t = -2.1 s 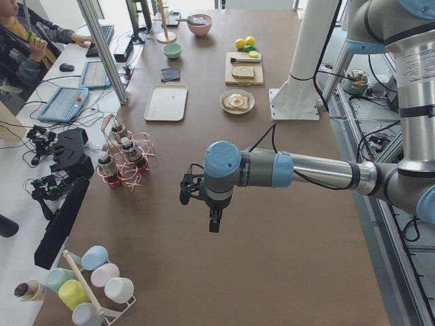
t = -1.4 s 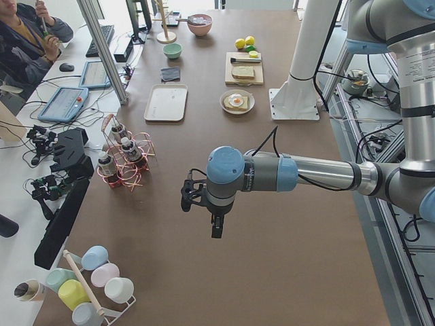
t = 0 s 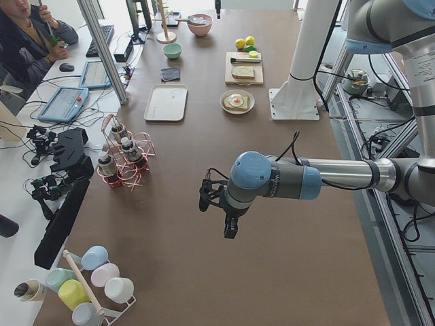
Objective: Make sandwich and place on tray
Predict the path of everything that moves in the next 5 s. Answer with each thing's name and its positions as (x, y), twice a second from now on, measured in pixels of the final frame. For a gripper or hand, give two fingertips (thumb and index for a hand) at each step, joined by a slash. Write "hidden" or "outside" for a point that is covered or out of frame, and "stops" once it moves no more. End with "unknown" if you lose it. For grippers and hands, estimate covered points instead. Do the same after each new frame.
robot's right gripper: (219, 18)/(219, 12) (220, 33)/(221, 28) (227, 45)/(228, 40) (232, 55)/(234, 50) (235, 62)/(237, 57) (237, 67)/(238, 62) (238, 69)/(239, 64) (239, 69)/(240, 67) (239, 69)/(239, 68) (236, 65)/(236, 65) (234, 73)/(234, 73)

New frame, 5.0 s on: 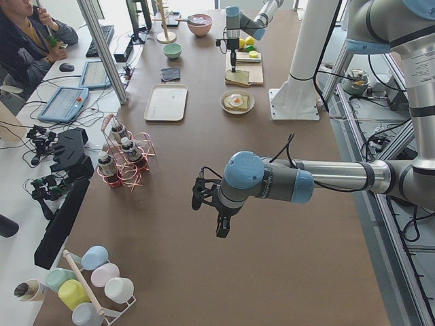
plain bread slice: (237, 77) (238, 86) (239, 95) (239, 97) (238, 98) (237, 99) (237, 99) (237, 99) (237, 99) (237, 99) hidden
robot's left gripper: (219, 231)/(222, 205) (218, 231)/(222, 205) (219, 231)/(222, 205) (219, 231)/(223, 205) (220, 231)/(223, 205) (220, 231)/(223, 205) (220, 231)/(223, 205) (216, 206)/(218, 183) (215, 174)/(215, 154) (217, 150)/(215, 133) (228, 133)/(226, 118)
robot's right gripper: (234, 73)/(234, 72) (236, 84)/(236, 83) (236, 90)/(236, 90) (235, 92)/(235, 91) (234, 93)/(234, 93) (234, 94)/(234, 94) (232, 94)/(233, 92) (228, 84)/(229, 80) (220, 70)/(223, 67) (218, 51)/(219, 48) (221, 37)/(220, 33)

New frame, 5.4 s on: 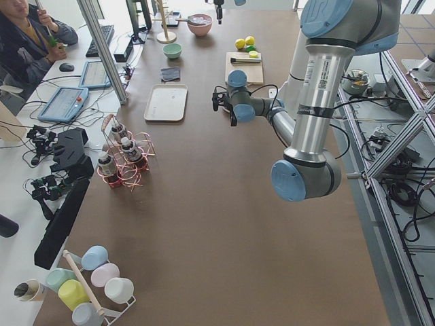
plain bread slice: hidden hidden (237, 99) (237, 99) (236, 99) (232, 97) (228, 96) (209, 91) (189, 92) (171, 96) (164, 97)
round white plate: (237, 102) (237, 102) (237, 102) (237, 102) (236, 101) (232, 100) (228, 98) (209, 93) (189, 95) (171, 99) (164, 101)
bread slice with fried egg: hidden hidden (236, 102) (236, 102) (234, 101) (231, 100) (227, 99) (208, 94) (188, 96) (170, 100) (164, 101)
robot's left gripper: (232, 126)/(231, 112) (233, 119)/(233, 107) (234, 118)/(235, 110) (237, 118)/(237, 111) (238, 117)/(238, 112) (238, 115)/(238, 114) (232, 112)/(232, 112) (212, 105)/(212, 105) (184, 105)/(184, 104) (170, 111)/(170, 111) (166, 113)/(166, 112)
robot's right gripper: (220, 24)/(218, 19) (220, 16)/(217, 11) stops

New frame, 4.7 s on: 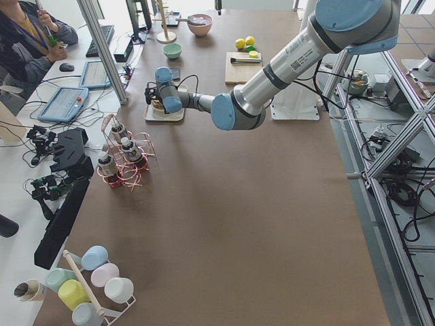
robot's left gripper: (168, 113)/(168, 112) (166, 112)/(166, 111) (167, 113)/(167, 102) (177, 117)/(179, 103) (178, 130)/(185, 117) (178, 166)/(189, 149) (192, 198)/(202, 177) (199, 224)/(210, 201) (203, 232)/(213, 208) (208, 235)/(217, 211) (210, 236)/(219, 211)
robot's right gripper: (220, 14)/(218, 9) (221, 14)/(219, 9) (220, 14)/(217, 9) (215, 15)/(213, 9) (213, 8)/(212, 2) (216, 4)/outside (217, 4)/outside (218, 4)/outside (222, 6)/outside stops

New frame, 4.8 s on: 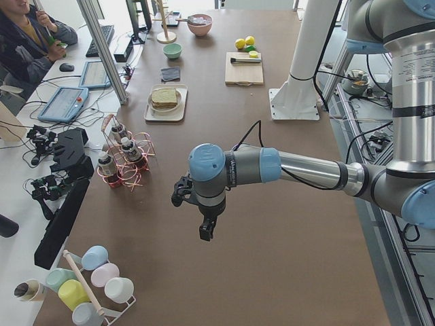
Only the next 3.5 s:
hand on the right: (39, 15)/(39, 11) (40, 15)/(40, 11) (40, 16)/(41, 11) (39, 17)/(41, 13) (39, 19)/(41, 14) (52, 24)/(54, 18) (69, 30)/(71, 24) (85, 36)/(88, 29)
robot's left gripper: (210, 236)/(219, 212) (210, 235)/(219, 210) (211, 234)/(220, 210) (213, 234)/(219, 209) (216, 239)/(221, 214) (219, 241)/(223, 215) (220, 243)/(224, 217) (220, 247)/(224, 220)

